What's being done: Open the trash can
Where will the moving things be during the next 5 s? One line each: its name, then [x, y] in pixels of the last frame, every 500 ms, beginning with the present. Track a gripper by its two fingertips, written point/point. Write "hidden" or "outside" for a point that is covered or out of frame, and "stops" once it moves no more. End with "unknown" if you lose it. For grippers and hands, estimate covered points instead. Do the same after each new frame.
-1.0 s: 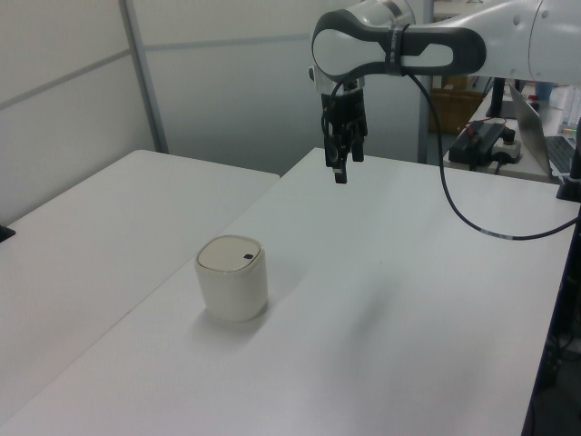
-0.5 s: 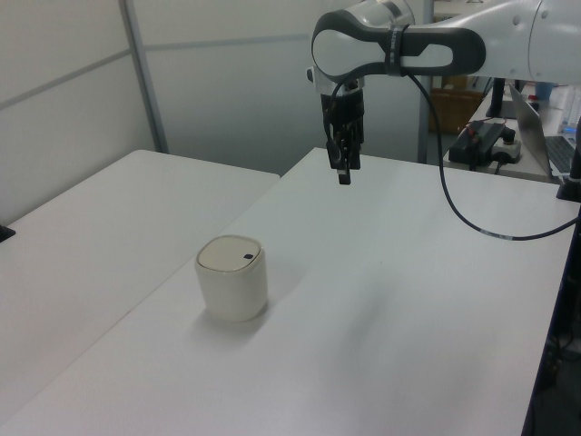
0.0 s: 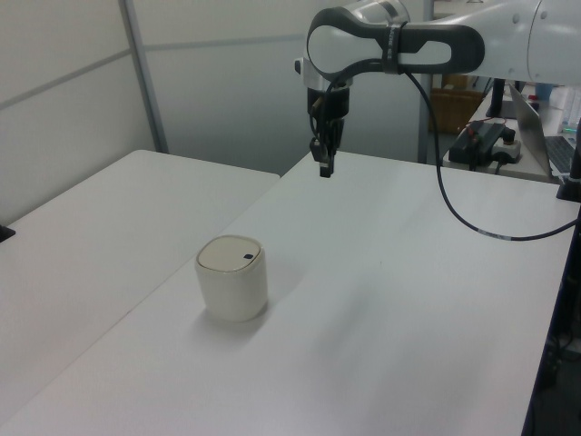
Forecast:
white trash can lid: [229, 253] [229, 253] [229, 253] [229, 254] [229, 254] [223, 247] [206, 228] stops
gripper: [329, 173]/[326, 177] [278, 193]/[278, 193] [248, 240]/[248, 240] [242, 250]/[241, 250] [243, 249]/[243, 250] [246, 230]/[246, 230] [276, 175]/[270, 181] [319, 161]/[305, 178] [338, 171]/[323, 190] [335, 174]/[319, 194] [339, 170]/[324, 191]

